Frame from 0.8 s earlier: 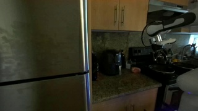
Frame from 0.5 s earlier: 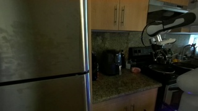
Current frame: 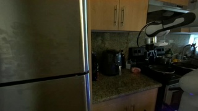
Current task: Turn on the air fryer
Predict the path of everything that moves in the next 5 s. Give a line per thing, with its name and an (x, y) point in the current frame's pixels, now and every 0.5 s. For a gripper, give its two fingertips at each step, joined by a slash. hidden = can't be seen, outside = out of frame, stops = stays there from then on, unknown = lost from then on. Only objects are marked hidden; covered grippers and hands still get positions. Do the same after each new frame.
gripper: (153, 61)/(148, 62) (139, 63)/(135, 65) (127, 64)/(122, 65) (124, 67)/(119, 69) (121, 66)/(116, 67) (121, 64)/(115, 65) (122, 57)/(116, 57) (122, 60)/(116, 61) (121, 61)/(115, 61) (119, 61)/(113, 60) (119, 62)/(113, 62)

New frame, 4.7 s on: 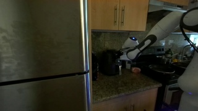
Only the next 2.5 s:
gripper: (119, 61)/(113, 60) (118, 62)/(112, 62) (118, 61)/(112, 61) (117, 62)/(111, 62) (115, 65)/(109, 64) (119, 59)/(112, 59)

